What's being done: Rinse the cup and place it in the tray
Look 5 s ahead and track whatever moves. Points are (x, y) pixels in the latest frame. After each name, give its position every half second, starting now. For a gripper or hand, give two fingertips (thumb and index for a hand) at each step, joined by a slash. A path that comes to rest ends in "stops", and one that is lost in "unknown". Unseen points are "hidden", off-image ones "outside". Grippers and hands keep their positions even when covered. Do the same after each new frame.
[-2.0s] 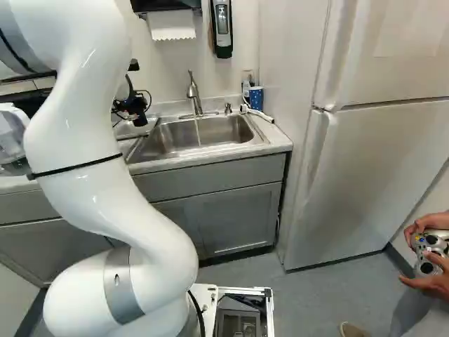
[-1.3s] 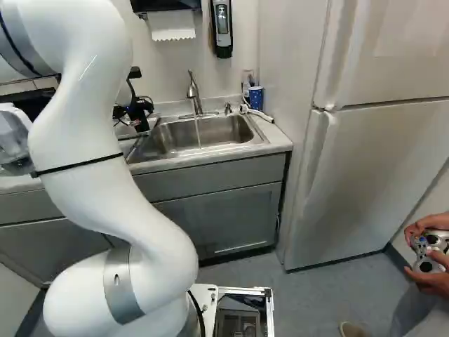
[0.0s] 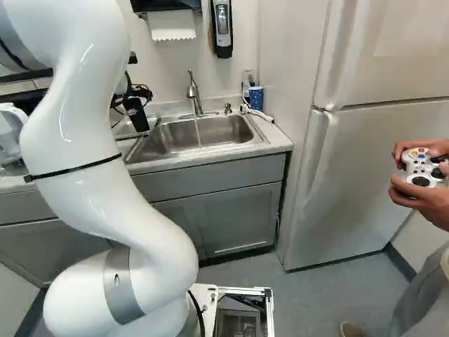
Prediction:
black robot gripper: (125, 113)/(147, 107) (122, 105)/(149, 98) (126, 96)/(160, 89) (131, 87)/(170, 81) (138, 80)/(180, 74) (145, 73)/(186, 69) (152, 69)/(190, 66) (156, 68)/(192, 65) (158, 68)/(192, 65) stops
hand on the left: (441, 166)/(391, 177) (448, 175)/(396, 171) (448, 174)/(398, 170) (448, 173)/(401, 170) (448, 174)/(403, 172) (448, 171)/(403, 175) (446, 171)/(402, 177) (447, 173)/(403, 178) (448, 173)/(403, 178) (447, 173)/(403, 178) (448, 177)/(403, 182)
hand on the right: (428, 153)/(399, 167) (438, 149)/(401, 154) (440, 147)/(403, 156) (442, 145)/(405, 157) (443, 145)/(408, 158) (445, 149)/(410, 160) (447, 152)/(412, 162) (448, 153)/(412, 162) (447, 153)/(412, 162) (446, 152)/(412, 163) (445, 156)/(411, 165)

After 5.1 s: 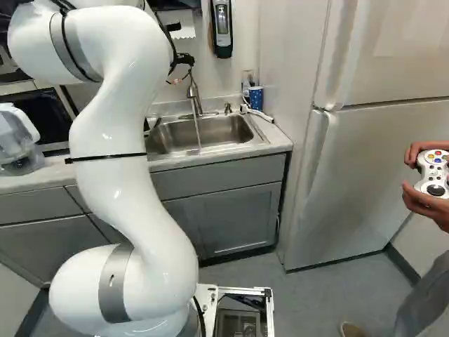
black robot gripper: (161, 69)/(194, 66) (161, 69)/(194, 66) (161, 69)/(194, 67) (160, 70)/(193, 67) (159, 70)/(193, 67) (158, 71)/(192, 69) (156, 72)/(191, 69) (154, 73)/(190, 69) (149, 74)/(187, 70) (141, 78)/(181, 72) (138, 87)/(177, 81)
hand on the left: (448, 178)/(403, 183) (448, 178)/(402, 183) (447, 179)/(401, 183) (447, 179)/(401, 182) (448, 178)/(401, 181) (448, 185)/(399, 179) (447, 187)/(397, 179) (444, 188)/(394, 178) (444, 190)/(394, 179) (445, 192)/(394, 181) (446, 194)/(394, 184)
hand on the right: (445, 157)/(411, 166) (445, 157)/(411, 166) (445, 156)/(411, 165) (445, 155)/(410, 164) (445, 154)/(410, 163) (446, 154)/(408, 162) (440, 152)/(406, 161) (432, 151)/(404, 161) (432, 153)/(402, 163) (436, 156)/(403, 165) (438, 159)/(403, 167)

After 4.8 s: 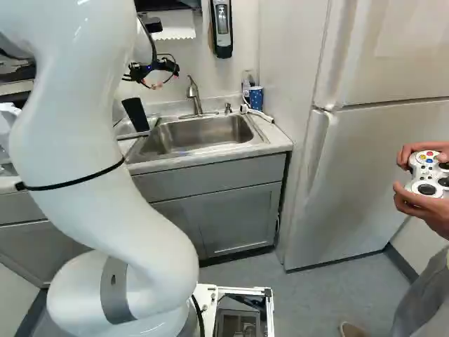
dark blue cup: (136, 114) (136, 114) (136, 114) (136, 114) (136, 114) (136, 114) (136, 114) (139, 113) (147, 111) (157, 108) (168, 106)
metal faucet handle: (191, 80) (191, 80) (191, 80) (191, 80) (191, 80) (191, 80) (191, 80) (193, 80) (199, 79) (207, 77) (216, 76)
black robot gripper: (137, 82)/(178, 76) (140, 94)/(175, 88) (145, 104)/(181, 98) (152, 109)/(188, 104) (159, 112)/(195, 110) stops
hand on the left: (445, 194)/(394, 183) (446, 195)/(394, 186) (443, 195)/(391, 185) (440, 188)/(392, 188) (438, 179)/(394, 192) (447, 194)/(409, 208) (447, 183)/(413, 208) (445, 176)/(406, 199) (443, 175)/(401, 192) (441, 170)/(400, 186) (439, 165)/(399, 180)
hand on the right: (438, 158)/(403, 166) (436, 159)/(402, 168) (433, 160)/(400, 168) (431, 160)/(401, 171) (430, 159)/(402, 174) (441, 173)/(412, 188) (445, 174)/(416, 188) (438, 167)/(410, 181) (433, 160)/(407, 174) (430, 154)/(407, 170) (427, 148)/(408, 165)

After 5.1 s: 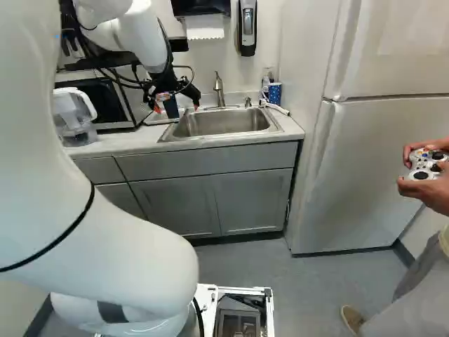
dark blue cup: (170, 105) (174, 104) (178, 102) (183, 100) stops
metal faucet handle: (217, 76) (220, 76) (222, 74) (225, 74) stops
black robot gripper: (160, 113)/(196, 111) (160, 113)/(196, 111) (160, 113)/(196, 111) (160, 113)/(197, 111) (161, 114)/(197, 112) (162, 116)/(198, 112) (164, 118)/(199, 114) (170, 124)/(204, 120) (176, 131)/(210, 127) (182, 140)/(215, 137) (188, 150)/(220, 147)
hand on the left: (438, 164)/(398, 179) (428, 159)/(393, 175) (432, 160)/(397, 177) (448, 173)/(419, 187) outside outside outside outside outside outside outside
hand on the right: (427, 147)/(408, 164) (414, 144)/(400, 160) (413, 145)/(400, 161) (430, 151)/(414, 167) outside outside outside outside outside outside outside

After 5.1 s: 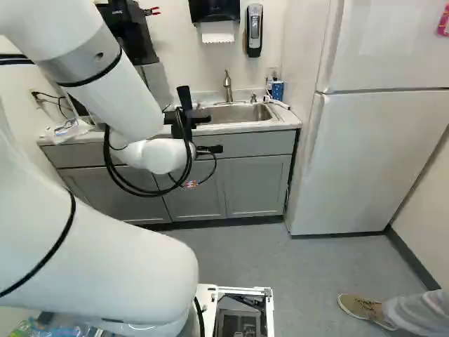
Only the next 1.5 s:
black robot gripper: (189, 152)/(221, 149) (192, 158)/(222, 154) (194, 163)/(223, 158) (194, 164)/(223, 159)

